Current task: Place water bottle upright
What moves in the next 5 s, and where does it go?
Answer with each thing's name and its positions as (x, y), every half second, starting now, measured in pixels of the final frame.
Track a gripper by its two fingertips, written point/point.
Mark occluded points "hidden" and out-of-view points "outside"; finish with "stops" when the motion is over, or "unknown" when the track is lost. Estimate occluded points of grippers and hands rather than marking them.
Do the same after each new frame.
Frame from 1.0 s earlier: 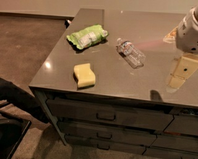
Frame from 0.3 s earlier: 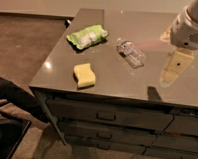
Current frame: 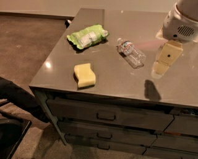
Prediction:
clear plastic water bottle: (131, 52) (131, 52) (131, 52) (131, 52) (131, 52) (131, 52) (132, 52) (132, 51) (131, 47) (136, 39) (141, 31)
robot gripper: (156, 77)/(157, 37) (143, 66)/(153, 33) (131, 57)/(148, 33) (124, 52)/(149, 33) (121, 48)/(152, 34) (117, 50)/(146, 37) (117, 53)/(140, 41) (119, 54)/(135, 43) (122, 49)/(131, 41) (126, 40)/(135, 32) (131, 32)/(139, 24)

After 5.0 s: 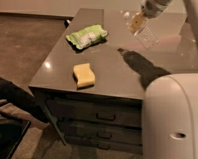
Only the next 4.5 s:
clear plastic water bottle: (141, 31) (149, 25) (149, 26) (146, 31) (143, 32) (140, 33) (138, 35) (137, 37) stops
robot gripper: (131, 32)/(139, 24) (140, 24)/(146, 17) (140, 25)/(146, 18) (138, 30)/(142, 23) (135, 31)/(140, 23) (133, 32)/(138, 24) (131, 33)/(137, 25) (131, 34)/(138, 26) (131, 34)/(140, 27) (130, 35)/(139, 27)

